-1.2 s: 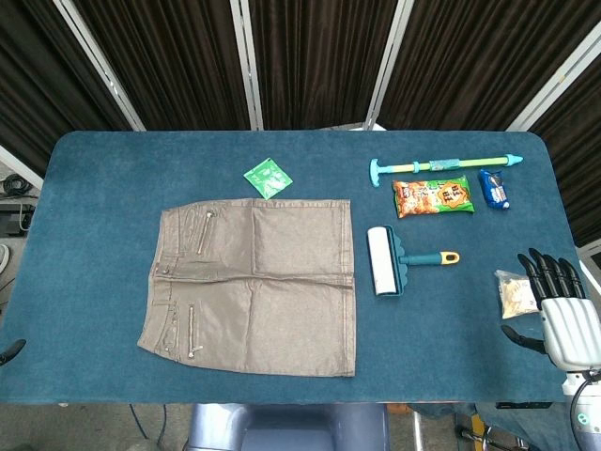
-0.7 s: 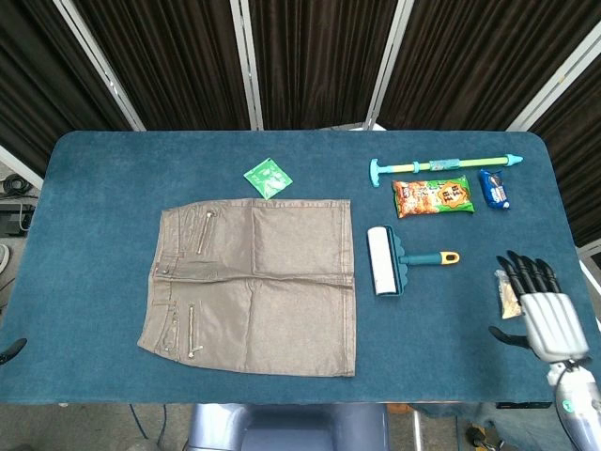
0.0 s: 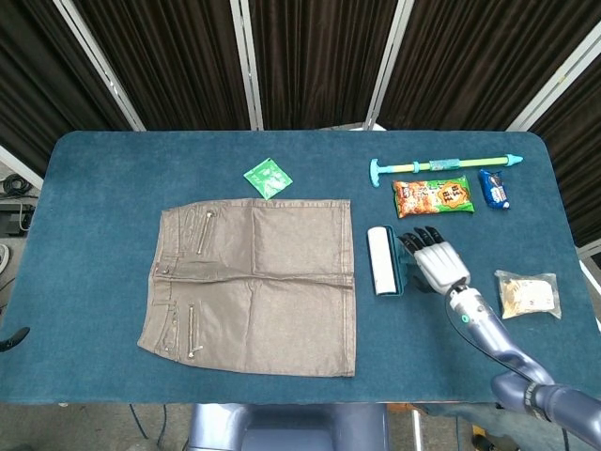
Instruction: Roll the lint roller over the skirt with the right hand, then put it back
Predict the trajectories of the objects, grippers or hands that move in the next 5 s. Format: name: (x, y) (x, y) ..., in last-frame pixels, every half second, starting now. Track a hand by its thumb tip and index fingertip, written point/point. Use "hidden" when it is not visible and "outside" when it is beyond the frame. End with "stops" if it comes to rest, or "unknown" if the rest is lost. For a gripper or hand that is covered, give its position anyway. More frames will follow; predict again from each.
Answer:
teal lint roller with white roll: (400, 260) (400, 260) (399, 258) (390, 254) (368, 254) (308, 295) (287, 318) (314, 302) (350, 277) (312, 309) (298, 325)
right hand: (413, 279)/(399, 237) (411, 267)/(401, 237) (415, 262)/(407, 242) (412, 260)/(401, 242) (393, 259)/(381, 242) (325, 290)/(315, 278) (298, 311)/(290, 301) (326, 297)/(318, 287) (363, 275)/(356, 264) (323, 304)/(315, 294) (307, 318)/(298, 309)

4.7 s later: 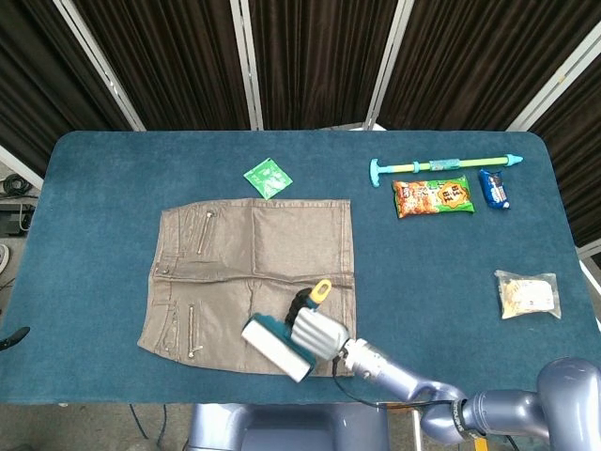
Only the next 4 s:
teal lint roller with white roll: (287, 335) (307, 317) (354, 283) (341, 293) (305, 331) (326, 309) (387, 263) (428, 243) (423, 248)
left hand: (29, 328)/(0, 260) (29, 329)/(0, 261) (33, 329)/(0, 261) (32, 329)/(0, 261) (30, 329)/(0, 261) (32, 330)/(0, 261) (36, 330)/(7, 259) (39, 331)/(13, 258) (39, 331)/(13, 258)
right hand: (298, 326)/(288, 319) (315, 311)/(306, 301) (364, 280)/(356, 269) (352, 290)/(344, 279) (315, 324)/(306, 316) (336, 304)/(327, 294) (399, 265)/(392, 252) (436, 248)/(433, 231) (427, 251)/(426, 223)

